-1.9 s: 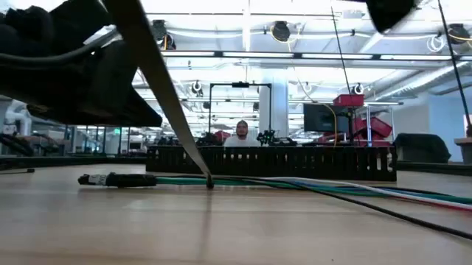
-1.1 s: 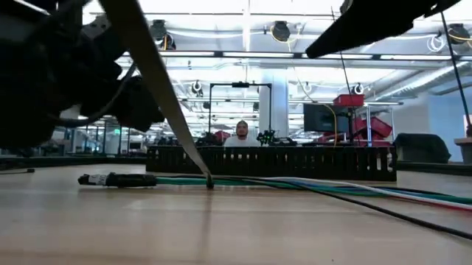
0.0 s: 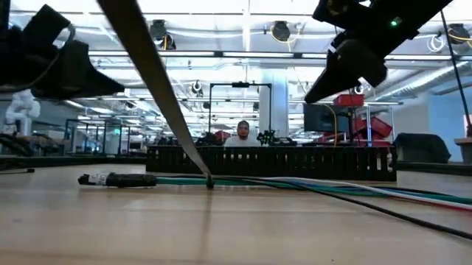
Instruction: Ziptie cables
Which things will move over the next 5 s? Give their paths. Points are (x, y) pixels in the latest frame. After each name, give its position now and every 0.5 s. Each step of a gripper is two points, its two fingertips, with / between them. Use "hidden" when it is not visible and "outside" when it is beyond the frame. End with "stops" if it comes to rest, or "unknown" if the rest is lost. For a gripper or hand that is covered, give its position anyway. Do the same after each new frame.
left gripper: (125, 88)/(123, 91) (158, 49)/(156, 54) (199, 86)/(196, 91) (196, 105)/(193, 110) (193, 124)/(190, 129) (199, 116)/(197, 120) (186, 117)/(184, 120) (163, 119)/(158, 123) (132, 120)/(121, 127) (67, 151)/(49, 154) (27, 169)/(7, 168)
right gripper: (305, 98)/(309, 102) (293, 84)/(297, 89) (290, 57)/(294, 60) (309, 71)/(312, 75) (328, 85)/(330, 90) (311, 60)/(313, 65) (309, 71)/(312, 75) (321, 96)/(324, 101) (324, 108)/(328, 113) (315, 116)/(318, 120) (298, 106)/(301, 110)

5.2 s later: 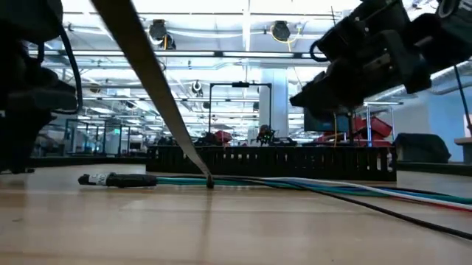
black zip tie: (18, 172) (18, 172) (18, 172) (18, 172) (18, 172) (20, 172) (28, 173) (36, 174) stops
left gripper: (19, 172)/(1, 169) (24, 146)/(11, 143) (27, 166)/(7, 166) (35, 172)/(21, 169) (38, 172)/(32, 172) (39, 172)/(34, 172) (64, 159)/(59, 159) (89, 146)/(83, 146) (90, 146)/(76, 147) (70, 159)/(55, 157) (63, 174)/(49, 172)
right gripper: (290, 99)/(293, 105) (295, 112)/(298, 117) (296, 114)/(299, 120) (299, 113)/(302, 119) (299, 113)/(302, 119) (299, 113)/(302, 119) (300, 113)/(303, 119) (302, 114)/(304, 119) (305, 115)/(308, 120) (307, 114)/(309, 119) (311, 113)/(314, 119)

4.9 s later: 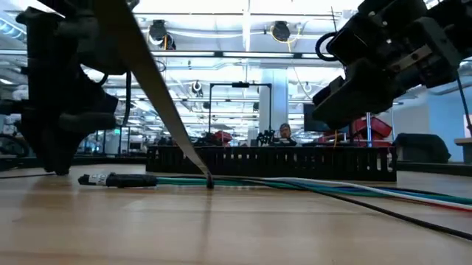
black zip tie: (36, 174) (36, 174) (36, 174) (36, 174) (36, 174) (36, 174) (37, 175) (42, 175) (49, 176) stops
left gripper: (63, 174)/(49, 172) (63, 174)/(49, 172) (63, 174)/(49, 172) (66, 173)/(52, 170) (75, 167)/(62, 165) (70, 173)/(58, 169) (74, 174)/(66, 172) (95, 158)/(91, 158) (152, 103)/(145, 103) (133, 126)/(121, 124) (114, 149)/(98, 144)
right gripper: (311, 113)/(314, 119) (311, 113)/(314, 119) (311, 113)/(314, 119) (311, 114)/(314, 119) (312, 116)/(315, 121) (312, 116)/(315, 121) (314, 117)/(317, 122) (312, 115)/(315, 120) (305, 106)/(308, 111) (305, 108)/(308, 113) (305, 110)/(308, 115)

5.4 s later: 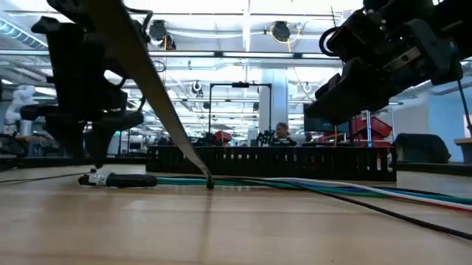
black zip tie: (49, 176) (49, 176) (49, 176) (49, 176) (49, 174) (52, 175) (60, 175) stops
left gripper: (99, 167)/(79, 160) (102, 170)/(86, 167) (102, 173)/(90, 172) (95, 174)/(85, 172) (96, 174)/(91, 173) (103, 168)/(98, 168) (121, 151)/(115, 150) (124, 158)/(109, 156) (117, 172)/(101, 169) (119, 174)/(110, 172) (117, 174)/(112, 173)
right gripper: (305, 111)/(308, 116) (305, 112)/(308, 117) (305, 113)/(308, 118) (305, 114)/(308, 119) (305, 115)/(308, 120) (306, 117)/(309, 122) (307, 119)/(310, 124) stops

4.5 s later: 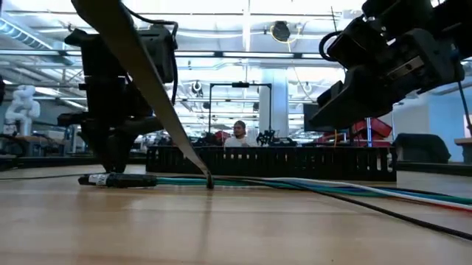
left gripper: (119, 174)/(110, 172) (117, 174)/(112, 173) (119, 171)/(115, 170) (121, 169)/(117, 168) (122, 169)/(116, 168) (124, 171)/(115, 169) (124, 174)/(119, 173) (126, 171)/(122, 170) (133, 160)/(128, 159) (123, 161)/(118, 160) outside
right gripper: (308, 121)/(310, 126) (309, 121)/(312, 127) (310, 123)/(313, 128) (310, 124)/(313, 129) (310, 124)/(313, 129) (310, 124)/(313, 129) (311, 125)/(314, 130) (311, 125)/(314, 130) (312, 126)/(315, 132) stops

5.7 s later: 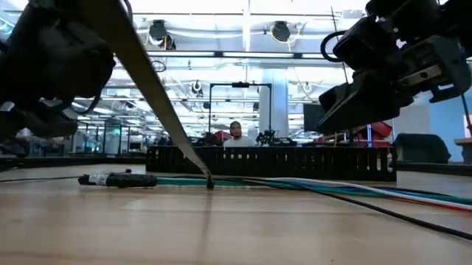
black zip tie: hidden hidden hidden hidden hidden (50, 175) (49, 175) (51, 173) (56, 164) (124, 81) (179, 14)
left gripper: outside outside (6, 178)/(0, 173) (18, 177)/(12, 174) (65, 172)/(59, 170) (101, 168)/(95, 166) (99, 174)/(86, 167) (102, 172)/(97, 170) (113, 161)/(108, 160) outside outside
right gripper: (316, 126)/(320, 132) (319, 125)/(322, 131) (324, 124)/(328, 130) (325, 124)/(328, 130) (325, 126)/(329, 131) (326, 128)/(330, 133) (327, 130)/(330, 135) (327, 130)/(331, 135) (327, 132)/(331, 137) (309, 90)/(315, 95) (294, 57)/(302, 61)

